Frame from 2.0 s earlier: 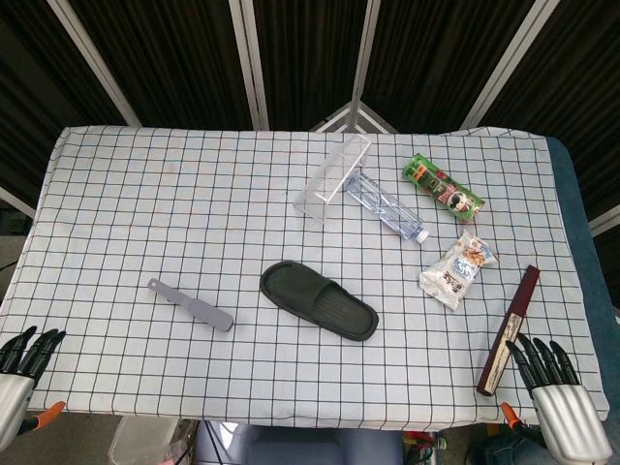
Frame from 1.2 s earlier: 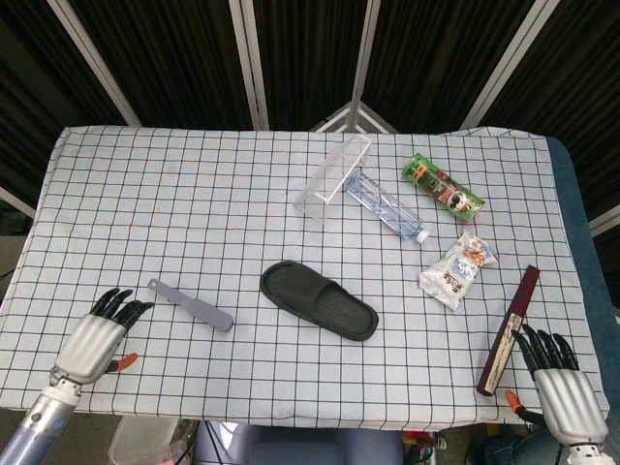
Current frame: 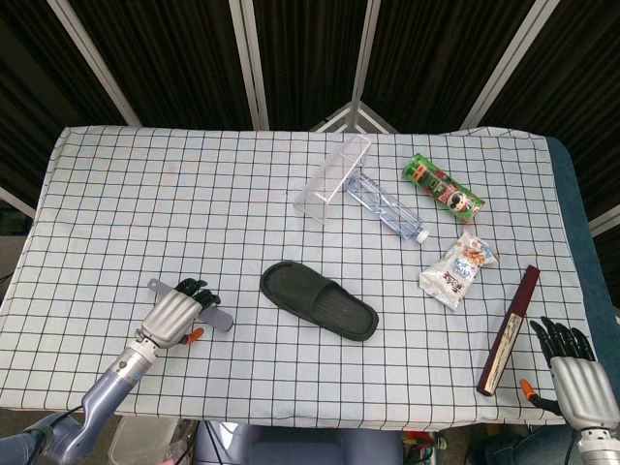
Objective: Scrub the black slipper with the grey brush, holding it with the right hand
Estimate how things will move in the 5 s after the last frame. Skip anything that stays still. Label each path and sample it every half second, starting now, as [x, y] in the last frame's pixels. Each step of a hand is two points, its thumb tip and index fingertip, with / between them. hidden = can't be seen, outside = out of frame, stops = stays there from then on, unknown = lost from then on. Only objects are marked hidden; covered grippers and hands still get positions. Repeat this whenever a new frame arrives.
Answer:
grey brush: [191, 305] [190, 307] [188, 312] [186, 309] [186, 293] [199, 269] [221, 256] [240, 255] [259, 261] [271, 272] [273, 274]
left robot hand: [202, 329]/[220, 301] [206, 328]/[219, 305] [206, 327]/[216, 309] [206, 324]/[214, 306] [205, 306]/[212, 287] [218, 282]/[224, 263] [239, 271]/[246, 252] [259, 269]/[267, 251] [278, 275]/[286, 256] [289, 285]/[297, 267] [291, 287]/[299, 269]
right robot hand: [521, 380]/[530, 321] [523, 379]/[532, 321] [523, 379]/[532, 321] [520, 379]/[528, 320] [492, 380]/[491, 324] [431, 375]/[419, 328] [382, 371]/[363, 329] [361, 368]/[341, 327] [357, 369]/[337, 329] [355, 374]/[333, 335] [351, 380]/[329, 341]

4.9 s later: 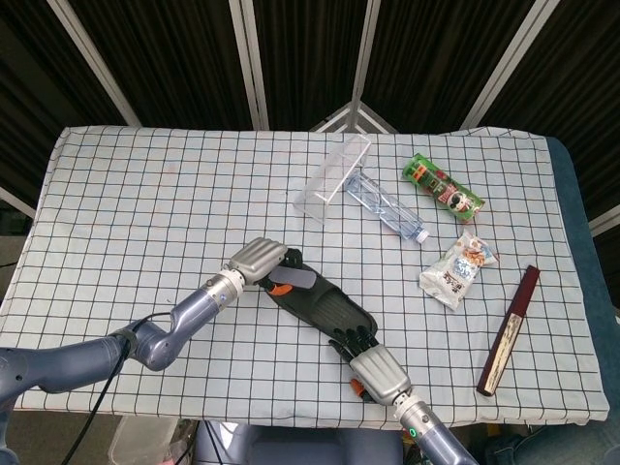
grey brush: [273, 273] [274, 278] [247, 289] [268, 283] [279, 282] [265, 287] [241, 288] [219, 287] [189, 293] [174, 305] [177, 309]
left robot hand: [292, 286]/[299, 267] [291, 293]/[299, 274] [270, 298]/[278, 278] [293, 292]/[300, 271] [304, 291]/[311, 270] [292, 297]/[298, 277] [267, 300]/[274, 279] [246, 300]/[255, 278] [209, 312]/[223, 291] [194, 324]/[207, 304] [203, 332]/[218, 302]
right robot hand: [352, 380]/[329, 341] [350, 381]/[326, 343] [347, 383]/[325, 344] [348, 383]/[325, 345] [349, 384]/[325, 346] [349, 384]/[325, 346] [349, 384]/[325, 346] [366, 375]/[342, 335] [408, 367]/[389, 321] [424, 365]/[407, 319] [428, 367]/[412, 320]

